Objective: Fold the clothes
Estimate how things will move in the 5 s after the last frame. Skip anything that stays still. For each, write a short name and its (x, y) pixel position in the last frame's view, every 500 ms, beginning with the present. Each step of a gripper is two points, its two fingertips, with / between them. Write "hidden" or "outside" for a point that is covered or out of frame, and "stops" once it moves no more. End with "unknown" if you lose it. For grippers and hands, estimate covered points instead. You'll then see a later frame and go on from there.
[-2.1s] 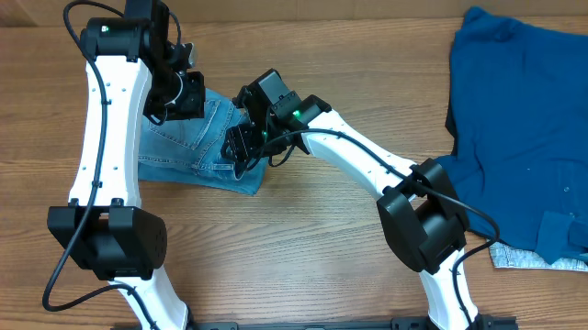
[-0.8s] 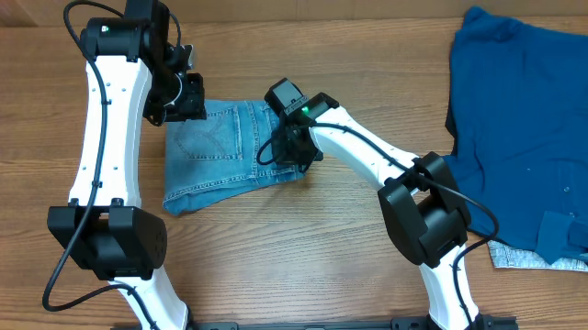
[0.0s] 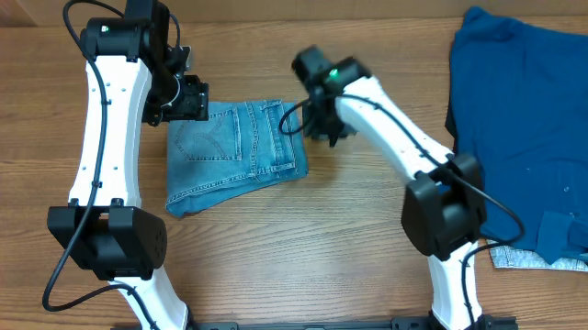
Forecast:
folded light blue jeans: (229, 154) (229, 154) (234, 159) (238, 160) (240, 158) (242, 156) (206, 154) (170, 152) (90, 179) stops
robot's left gripper: (173, 120)/(208, 118) (126, 118)/(164, 109) (124, 121)/(165, 111) (124, 123)/(165, 113) (124, 124)/(165, 114) (156, 145)/(191, 134) (187, 158)/(214, 151) (182, 160)/(184, 160) (46, 232)/(48, 210) (54, 231)/(54, 199) (78, 155)/(81, 151)
robot's right gripper: (318, 132)/(327, 132) (254, 137)/(265, 132) (261, 181)/(282, 172) (283, 185)/(301, 176) (291, 123)/(318, 112) (312, 128)/(340, 121) (309, 131)/(337, 125) stops

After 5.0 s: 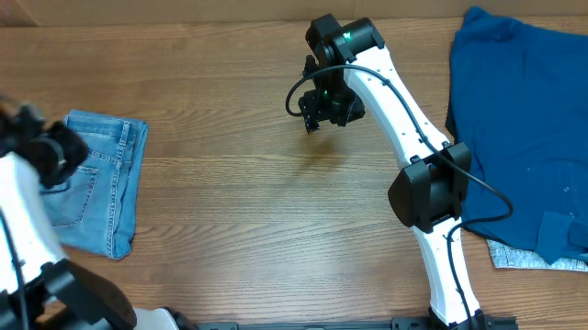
folded light blue jeans: (91, 182) (91, 182) (96, 167) (96, 161) (96, 161) (96, 161) (93, 160) (82, 151) (71, 142) (63, 137) (63, 137)
robot's left gripper: (78, 155)/(81, 151) (104, 167)/(107, 165) (89, 159)/(113, 144) (105, 114)/(114, 110) (190, 171)/(190, 171) (176, 206)/(176, 206) (155, 202)/(157, 202) (131, 176)/(133, 175) (104, 170)/(106, 169) (101, 155)/(127, 143) (113, 115)/(121, 113)

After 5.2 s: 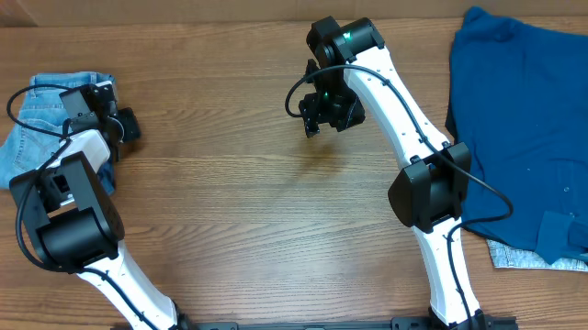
robot's left gripper: (125, 121)/(125, 121) (103, 106)/(104, 105) (90, 107)/(92, 106) (85, 113)/(105, 107) (50, 77)/(54, 75) (79, 111)/(84, 109) (48, 99)/(92, 83) (79, 74)/(123, 58) (156, 86)/(206, 85) (143, 107)/(197, 107) (141, 184)/(198, 184)
robot's right gripper: (309, 136)/(338, 131) (309, 137)/(338, 132) (309, 136)/(337, 131) (309, 135)/(337, 130) (308, 135)/(336, 129) (309, 136)/(337, 132) (302, 136)/(341, 130) (319, 111)/(360, 108) (423, 69)/(469, 82) (420, 71)/(474, 81) (428, 133)/(483, 140)

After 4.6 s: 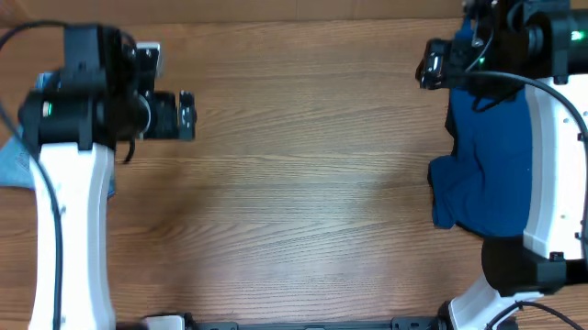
robot's left gripper: (142, 117)/(197, 117) (140, 192)/(197, 192) (144, 197)/(200, 197) (145, 197)/(200, 196) (145, 197)/(200, 196) (145, 197)/(200, 196) (145, 197)/(200, 196) (145, 197)/(200, 196) (149, 210)/(203, 209) (167, 203)/(217, 207) (157, 193)/(207, 192)
robot's right gripper: (417, 78)/(470, 87) (429, 146)/(484, 153) (432, 202)/(487, 209) (432, 207)/(487, 214) (421, 201)/(471, 200) (430, 176)/(482, 175) (414, 186)/(462, 184) stops

